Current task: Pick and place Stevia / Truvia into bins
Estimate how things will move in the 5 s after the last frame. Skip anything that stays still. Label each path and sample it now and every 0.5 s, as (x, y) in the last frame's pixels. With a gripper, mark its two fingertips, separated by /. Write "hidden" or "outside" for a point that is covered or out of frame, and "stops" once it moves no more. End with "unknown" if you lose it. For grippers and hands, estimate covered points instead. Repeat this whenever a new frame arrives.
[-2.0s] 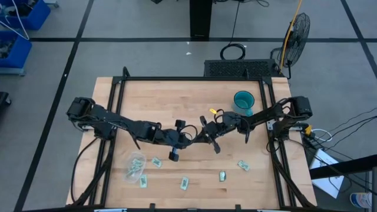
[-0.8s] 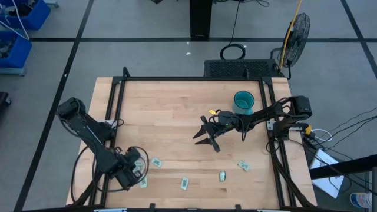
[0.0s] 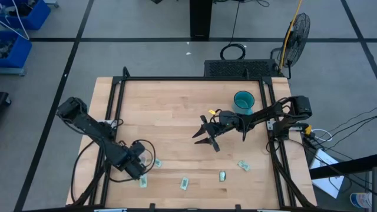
green sweetener packet: (143, 181) (143, 181) (143, 181) hidden hidden hidden hidden hidden hidden hidden (161, 154)
robot's left gripper: (133, 157)/(135, 159) (131, 157)/(135, 162) (154, 164)/(156, 170) (145, 182)/(145, 189) (147, 178)/(146, 184) (144, 179)/(143, 183) (144, 181)/(144, 183) (145, 183)/(145, 184) (163, 163)/(163, 164) (174, 140)/(174, 141) (157, 145)/(157, 145)

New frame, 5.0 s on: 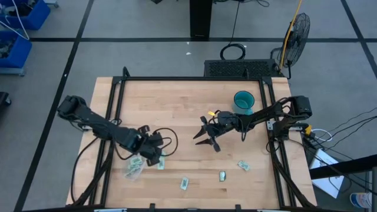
robot's left gripper: (157, 145)/(157, 145) (156, 147)/(156, 148) (156, 150)/(156, 151) (154, 148)/(157, 152) (153, 151)/(155, 154) (154, 151)/(156, 154) (155, 153)/(156, 153) (156, 152)/(156, 152) (154, 151)/(157, 155) stops

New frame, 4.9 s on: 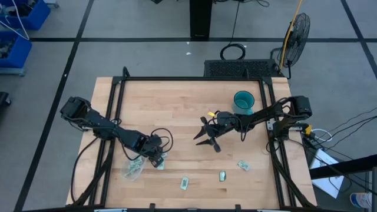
green sweetener packet: (162, 155) (162, 155) (162, 155) (162, 157) hidden hidden hidden (136, 161) stops
robot's left gripper: (155, 154)/(157, 156) (157, 153)/(159, 156) (156, 154)/(158, 156) (159, 154)/(159, 154) (138, 164)/(138, 164) (126, 163)/(127, 163) (135, 157)/(137, 158) (157, 142)/(159, 144) (165, 138)/(166, 141) (166, 134)/(168, 137) (167, 133)/(168, 136)
robot's right gripper: (195, 144)/(193, 139) (195, 144)/(193, 139) (195, 144)/(193, 139) (195, 144)/(193, 139) (195, 144)/(193, 140) (195, 144)/(193, 140) (197, 148)/(194, 144) (213, 148)/(211, 144) (248, 162)/(248, 157) (242, 163)/(242, 158) (245, 162)/(244, 158)

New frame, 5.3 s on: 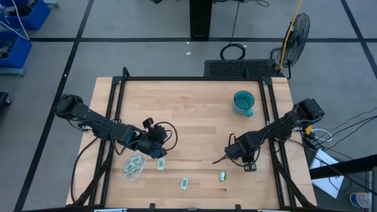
green sweetener packet: hidden hidden (237, 159) (204, 156) (172, 153) (147, 153) (139, 157) (137, 159) stops
robot's left gripper: (167, 133)/(168, 136) (167, 133)/(168, 136) (166, 131)/(168, 134) (155, 109)/(157, 111) (145, 95)/(147, 96) (139, 87)/(142, 88) (143, 90)/(146, 91) (146, 95)/(149, 97) (158, 118)/(159, 121) (170, 133)/(170, 135) (171, 134)/(172, 136)
robot's right gripper: (246, 161)/(246, 158) (251, 159)/(251, 158) (235, 157)/(235, 157) (192, 146)/(192, 145) (161, 153)/(161, 153) (143, 152)/(143, 152) (141, 157)/(140, 156) (140, 158)/(139, 152) (174, 155)/(171, 151) (215, 134)/(214, 131) (231, 160)/(229, 157)

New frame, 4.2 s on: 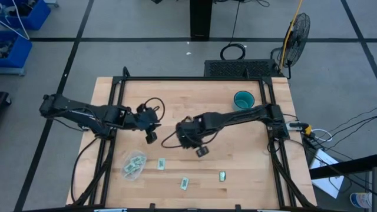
green sweetener packet: (222, 176) (222, 176) (222, 176) (222, 176) (222, 176) (222, 176) (221, 174) (214, 168) (191, 157) (167, 146) (156, 153)
robot's left gripper: (160, 122)/(161, 125) (171, 135)/(171, 138) (171, 133)/(172, 135) (171, 131)/(172, 134) (171, 131)/(172, 134) (171, 133)/(171, 136) (171, 133)/(171, 136) (171, 133)/(171, 136) (171, 132)/(172, 135) (157, 102)/(159, 105) (156, 101)/(157, 104)
robot's right gripper: (189, 145)/(188, 142) (224, 139)/(224, 135) (229, 164)/(226, 161) (225, 173)/(221, 169) (224, 184)/(217, 177) (222, 182)/(215, 175) (221, 178)/(218, 174) (214, 172)/(213, 171) (203, 162)/(202, 161) (165, 149)/(165, 148) (141, 153)/(140, 152)

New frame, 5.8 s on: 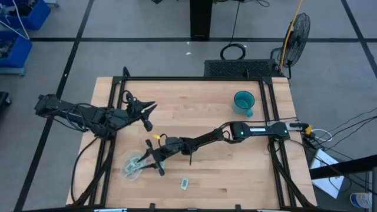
robot's left gripper: (156, 102)/(158, 104) (157, 112)/(158, 115) (156, 117)/(157, 119) (157, 106)/(159, 109) (172, 141)/(172, 144) (182, 153)/(182, 155) (184, 158)/(184, 163) (188, 176)/(187, 182) (186, 178)/(184, 183) (184, 177)/(182, 182) (183, 178)/(183, 178)
robot's right gripper: (139, 168)/(137, 162) (144, 173)/(139, 167) (156, 174)/(150, 170) (191, 154)/(186, 149) (217, 138)/(215, 132) (214, 137)/(213, 130) stops

